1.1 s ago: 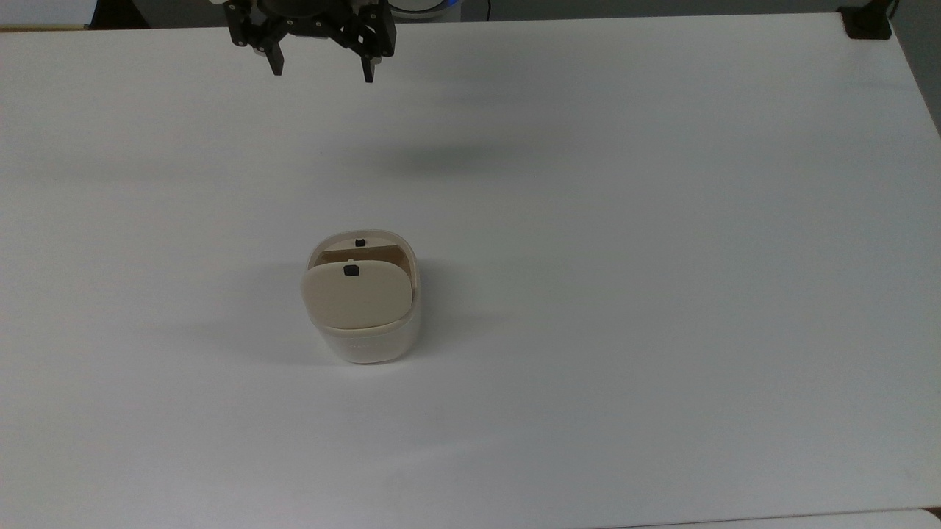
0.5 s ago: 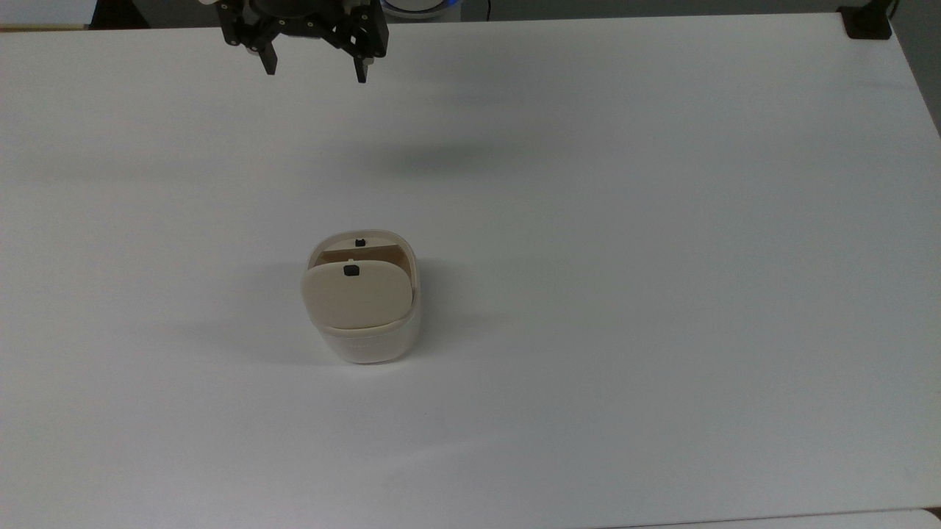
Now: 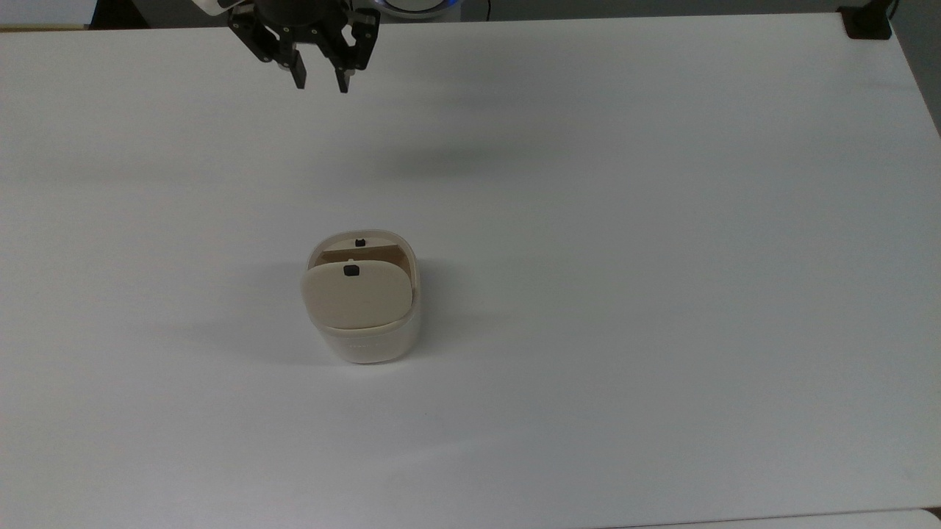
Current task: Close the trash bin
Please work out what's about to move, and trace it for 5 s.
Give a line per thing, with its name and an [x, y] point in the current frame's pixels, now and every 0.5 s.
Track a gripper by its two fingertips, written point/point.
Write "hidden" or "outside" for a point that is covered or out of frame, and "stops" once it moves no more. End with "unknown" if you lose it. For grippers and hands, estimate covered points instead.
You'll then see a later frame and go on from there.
black robot gripper: [300, 87]/[344, 91] [311, 130]/[323, 131] [309, 188]/[316, 188] [332, 257]/[341, 257] [361, 289]/[370, 289] [357, 278]/[364, 278] [363, 269]/[370, 269] [366, 272]/[373, 272] [366, 272]/[373, 272] [351, 231]/[362, 232] [327, 157]/[364, 161]

